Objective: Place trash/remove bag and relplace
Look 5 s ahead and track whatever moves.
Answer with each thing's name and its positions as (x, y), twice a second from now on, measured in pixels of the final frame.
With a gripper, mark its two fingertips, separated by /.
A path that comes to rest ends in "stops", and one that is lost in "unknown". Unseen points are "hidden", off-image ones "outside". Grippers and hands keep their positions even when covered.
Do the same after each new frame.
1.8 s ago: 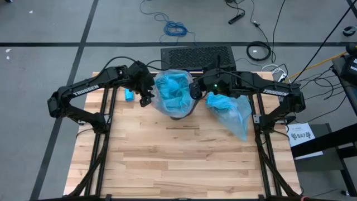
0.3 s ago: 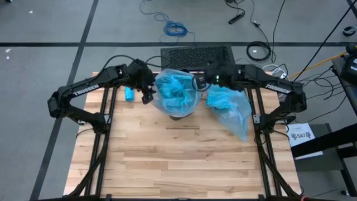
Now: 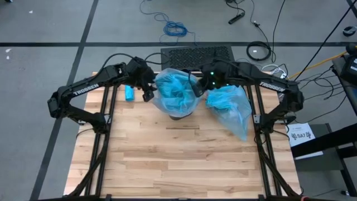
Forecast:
robot's left gripper: (154, 82)/(156, 89) (154, 84)/(156, 90) (150, 89)/(153, 95) (154, 89)/(156, 95) (154, 89)/(157, 95) (154, 85)/(157, 91) (150, 73)/(153, 78) (149, 71)/(152, 76) (153, 76)/(156, 81) stops
robot's right gripper: (195, 83)/(195, 83) (201, 92)/(201, 92) (201, 90)/(201, 90) (204, 92)/(204, 92) (199, 80)/(199, 80) (199, 83)/(199, 83) (206, 73)/(206, 73) (197, 66)/(197, 66) (188, 73)/(191, 70) (185, 76)/(187, 74) (187, 63)/(187, 63)

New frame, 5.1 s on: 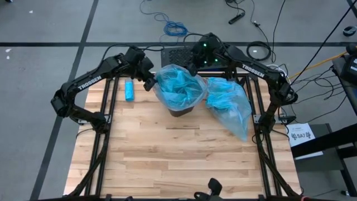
open blue trash bag: (180, 88) (180, 88) (180, 88) (180, 88) (180, 88) (180, 87) (178, 85) (173, 85) (171, 88) (170, 92) (168, 93)
small dark trash bin: (179, 94) (179, 94) (179, 94) (179, 94) (179, 94) (179, 94) (179, 94) (176, 94) (173, 97) (171, 99) (170, 101)
robot's right gripper: (187, 63)/(187, 63) (183, 67)/(184, 64) (186, 77)/(187, 74) (186, 65)/(186, 65) (183, 68)/(184, 66) (187, 75)/(187, 74) (188, 62)/(188, 62) (188, 69)/(188, 69) (191, 83)/(191, 83) (188, 86)/(188, 86) (186, 90)/(186, 90)

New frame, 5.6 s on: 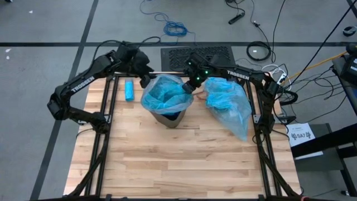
open blue trash bag: (166, 94) (165, 95) (165, 97) (166, 98) (166, 100) (167, 101) (168, 101) (169, 101) (169, 101) (169, 101) (177, 104)
small dark trash bin: (168, 104) (167, 104) (167, 105) (167, 105) (167, 106) (168, 107) (168, 107) (168, 107) (168, 107) (168, 107) (177, 109)
robot's left gripper: (153, 72)/(155, 77) (149, 75)/(152, 80) (149, 82)/(152, 86) (147, 89)/(150, 92) (146, 96)/(148, 100) (146, 94)/(149, 98) (145, 88)/(147, 92) (137, 86)/(139, 91) (131, 94)/(134, 97) (140, 95)/(143, 99) (152, 103)/(154, 107)
robot's right gripper: (186, 91)/(186, 91) (186, 94)/(186, 94) (191, 93)/(191, 93) (197, 93)/(197, 93) (192, 104)/(192, 104) (196, 103)/(196, 103) (194, 98)/(195, 98) (201, 112)/(201, 112) (192, 124)/(192, 124) (193, 114)/(193, 114) (205, 112)/(205, 112)

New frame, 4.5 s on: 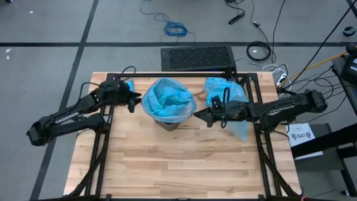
open blue trash bag: (169, 101) (177, 104) (182, 107) (182, 107) (180, 108) stops
small dark trash bin: (168, 107) (177, 109) (181, 112) stops
robot's left gripper: (140, 95)/(143, 99) (152, 103)/(154, 107) (157, 106)/(159, 111) (155, 104)/(157, 109) (152, 115)/(152, 121) (150, 110)/(150, 117) (155, 112)/(155, 118) (158, 116)/(158, 122) stops
robot's right gripper: (193, 114)/(193, 114) (205, 112)/(205, 112) (211, 113)/(211, 113) (208, 116)/(208, 116) (203, 113)/(203, 113) (198, 115)/(198, 115) (199, 122)/(199, 122) (199, 129)/(199, 129) (199, 116)/(199, 116) (198, 128)/(198, 128) (193, 128)/(193, 128)

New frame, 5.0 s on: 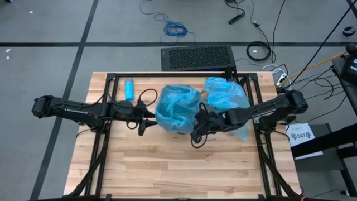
robot's left gripper: (158, 116)/(158, 122) (158, 119)/(159, 124) (155, 114)/(155, 120) (153, 114)/(153, 121) (150, 111)/(150, 118) (150, 114)/(150, 121) (146, 110)/(148, 116) (138, 108)/(140, 115) (137, 111)/(138, 117) (136, 109)/(138, 115) (139, 115)/(139, 122)
robot's right gripper: (193, 128)/(193, 128) (193, 132)/(193, 132) (205, 130)/(205, 130) (206, 131)/(206, 131) (211, 139)/(211, 139) (209, 138)/(209, 138) (212, 120)/(212, 120) (217, 115)/(217, 115) (221, 116)/(221, 116) (223, 121)/(223, 121) (223, 121)/(223, 121)

